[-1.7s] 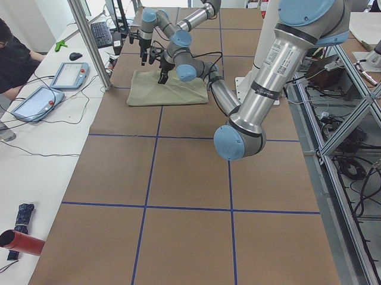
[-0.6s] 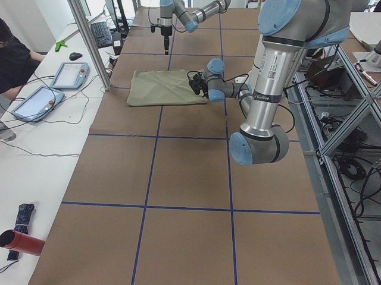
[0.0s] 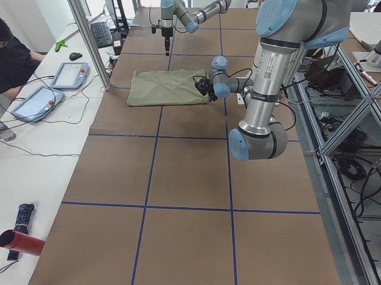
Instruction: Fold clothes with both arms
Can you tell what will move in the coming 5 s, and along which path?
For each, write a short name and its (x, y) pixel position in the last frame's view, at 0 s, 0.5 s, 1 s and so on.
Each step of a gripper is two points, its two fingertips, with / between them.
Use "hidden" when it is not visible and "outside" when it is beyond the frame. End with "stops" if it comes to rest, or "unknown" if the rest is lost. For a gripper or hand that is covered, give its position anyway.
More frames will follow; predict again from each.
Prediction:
robot's left gripper: (210, 101)/(201, 91) (210, 103)/(202, 94) (208, 102)/(201, 94) (208, 103)/(200, 95) (208, 103)/(201, 96) (207, 102)/(203, 97) (206, 99)/(205, 99) (209, 94)/(209, 94) (211, 92)/(211, 92) stops
robot's right gripper: (168, 57)/(168, 52) (168, 57)/(168, 53) (168, 57)/(168, 53) (168, 57)/(168, 53) (168, 58)/(168, 53) (168, 58)/(168, 53) (168, 59)/(168, 54) (176, 64)/(178, 59) (190, 69)/(194, 64) (199, 73)/(205, 67) (204, 75)/(209, 69)

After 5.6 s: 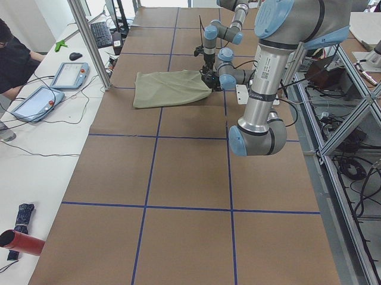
olive green shirt: (171, 89) (171, 89) (171, 89) (172, 89) (174, 89) (178, 90) (182, 90) (187, 91) (184, 91) (179, 92) (176, 92)
robot's left gripper: (212, 92)/(212, 91) (212, 92)/(212, 91) (212, 92)/(212, 91) (212, 92)/(212, 91) (212, 92)/(212, 91) (218, 89)/(217, 88) (231, 85)/(230, 85) (221, 84)/(221, 84) (199, 83)/(199, 83) (179, 89)/(178, 88) (170, 92)/(169, 91)
robot's right gripper: (206, 78)/(211, 71) (207, 79)/(212, 72) (208, 79)/(212, 73) (208, 78)/(209, 76) (207, 77)/(207, 76) (210, 73)/(210, 73) (222, 68)/(222, 68) (210, 65)/(210, 65) (186, 68)/(186, 68) (169, 70)/(169, 70) (165, 69)/(165, 69)

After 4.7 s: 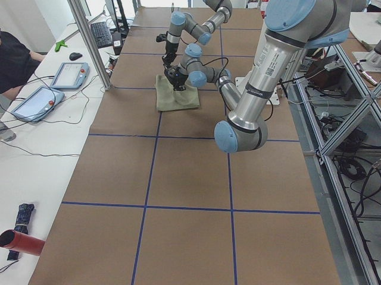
robot's left gripper: (173, 91)/(173, 91) (168, 92)/(167, 91) (157, 99)/(152, 90) (155, 101)/(148, 89) (148, 106)/(147, 92) (145, 123)/(150, 110) (153, 134)/(160, 120) (153, 140)/(159, 126) (145, 172)/(156, 157) (147, 200)/(159, 182) (156, 213)/(165, 194)
robot's right gripper: (167, 69)/(167, 69) (163, 70)/(164, 70) (156, 69)/(160, 68) (149, 64)/(158, 60) (151, 48)/(157, 43) (162, 29)/(164, 22) (171, 20)/(170, 14) (175, 18)/(174, 12) (180, 9)/(180, 4) (189, 7)/(189, 2) (190, 7)/(190, 3)

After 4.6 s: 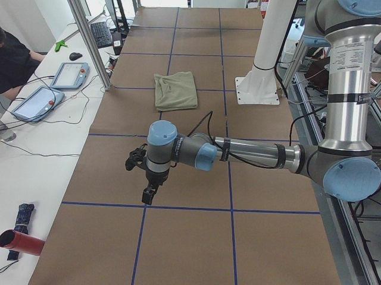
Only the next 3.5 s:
robot's left gripper: (149, 203)/(159, 185) (157, 213)/(165, 194) (158, 209)/(166, 189) (159, 206)/(167, 186) (160, 205)/(167, 185) (161, 205)/(166, 184) stops

